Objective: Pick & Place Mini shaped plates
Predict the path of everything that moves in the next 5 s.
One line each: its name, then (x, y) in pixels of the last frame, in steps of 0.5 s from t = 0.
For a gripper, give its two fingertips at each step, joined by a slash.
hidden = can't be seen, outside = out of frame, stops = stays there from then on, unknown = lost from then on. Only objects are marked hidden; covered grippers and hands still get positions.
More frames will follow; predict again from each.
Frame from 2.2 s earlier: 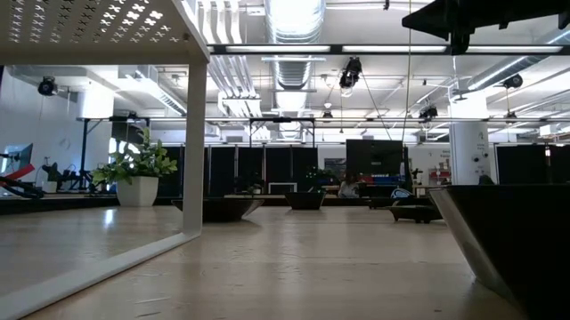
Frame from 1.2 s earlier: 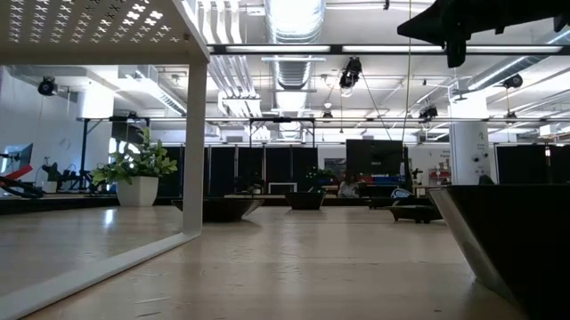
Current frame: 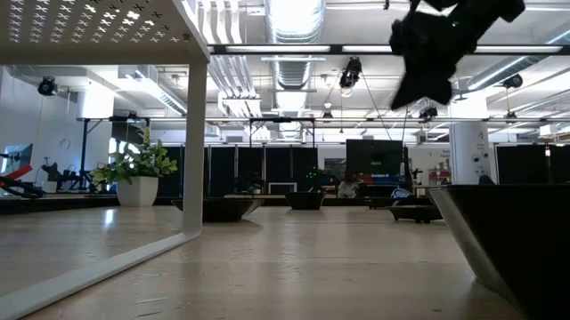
black oval mini dish: hidden hidden hidden hidden hidden hidden hidden (421, 132) (368, 73) (340, 48) (337, 44)
robot's left gripper: (175, 22)/(180, 17) (177, 21)/(182, 17) (179, 20)/(183, 16) (180, 19)/(185, 14) (182, 18)/(186, 13) (182, 18)/(186, 13) (182, 17)/(186, 13) (193, 9)/(196, 5) outside (284, 2)/outside (302, 25)/(309, 22)
robot's right gripper: (393, 109)/(393, 109) (458, 140)/(458, 140) (496, 160)/(496, 160) (536, 176)/(546, 176) (548, 196)/(561, 195) (563, 218)/outside (517, 195)/(517, 195) (421, 124)/(421, 124) (381, 70)/(381, 70) (353, 49)/(353, 49) (350, 46)/(351, 46)

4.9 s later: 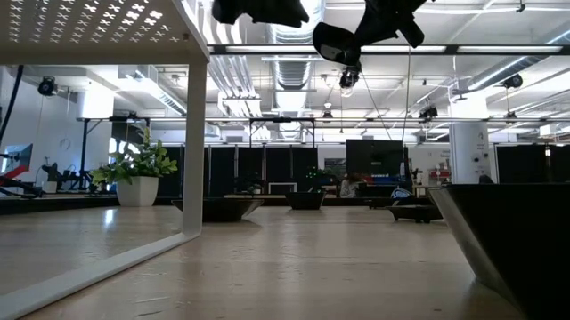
black oval mini dish: (337, 44) (337, 44) (334, 39) (333, 39) (326, 34) (314, 25) (237, 17) hidden hidden hidden hidden
robot's left gripper: (302, 21)/(308, 17) (307, 29)/(313, 26) (311, 36)/(317, 33) (313, 35)/(313, 35) (314, 34)/(314, 34) (295, 25)/(295, 25) (224, 19)/(224, 19) outside outside outside outside
robot's right gripper: (351, 46)/(351, 46) (350, 46)/(350, 46) (347, 42)/(347, 42) (347, 42)/(347, 42) (343, 38)/(347, 42) outside/(355, 10) outside outside outside outside outside

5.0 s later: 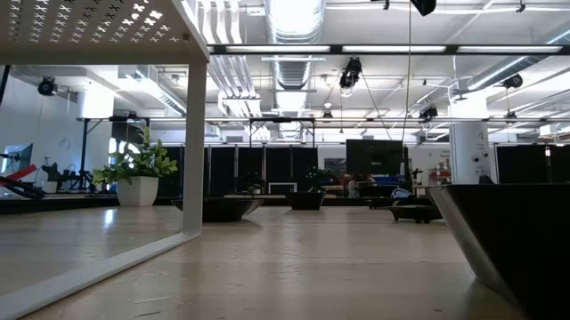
black boat-shaped mini dish: (217, 210) (217, 210) (217, 210) (217, 210) (217, 210) (218, 210) (219, 210) (218, 210) (215, 210) (221, 187) (219, 97)
robot's left gripper: outside outside outside (197, 6)/outside (204, 111)/(206, 107) (202, 180)/(206, 178) (197, 191)/(201, 189) (201, 191)/(206, 188) (203, 207)/(208, 205) (212, 185)/(212, 185) (217, 96)/(217, 96)

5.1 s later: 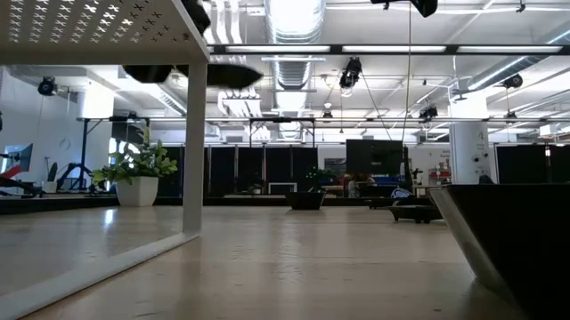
robot's left gripper: (213, 77)/(213, 77) outside outside outside outside outside outside outside outside outside outside

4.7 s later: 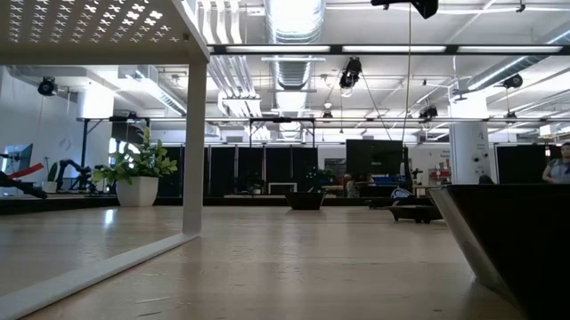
black footed square mini dish: (416, 213) (416, 213) (416, 213) (416, 213) (416, 213) (416, 213) (416, 213) (416, 213) (416, 213) (411, 205) (390, 172)
robot's left gripper: outside outside outside (202, 29)/(208, 24) (204, 36)/(209, 31) stops
robot's right gripper: outside/(372, 2) outside/(372, 2) outside/(372, 2) (368, 7)/(373, 21) (382, 82)/(390, 92) (412, 137)/(423, 146) (422, 176)/(433, 187) (421, 195)/(431, 204) (421, 209)/(430, 216) (424, 209)/(425, 209) (400, 159)/(400, 160)

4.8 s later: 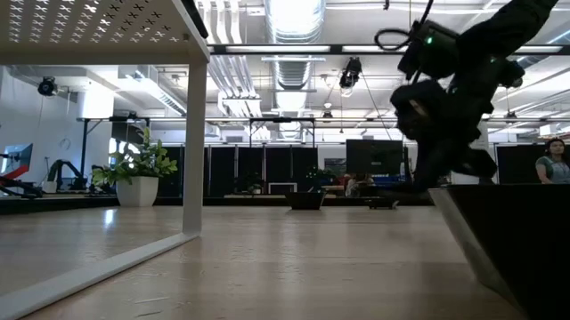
black footed square mini dish: (404, 193) (369, 141) (334, 97) (309, 88) (303, 76) (305, 81) (305, 79) stops
robot's left gripper: (204, 36)/(209, 32) (235, 17)/(238, 14) (266, 20)/(270, 18) (284, 50)/(289, 49) (286, 61)/(291, 60) (285, 57)/(289, 56) (286, 66)/(291, 66) (285, 69)/(290, 69) (289, 69)/(289, 69) stops
robot's right gripper: (414, 184)/(414, 184) (373, 127)/(373, 127) (343, 91)/(343, 91) (317, 84)/(317, 84) (311, 69)/(311, 69) (313, 75)/(313, 75) (313, 74)/(313, 74) (313, 74)/(313, 74) (311, 69)/(311, 69) (311, 69)/(311, 69) (308, 58)/(312, 66)

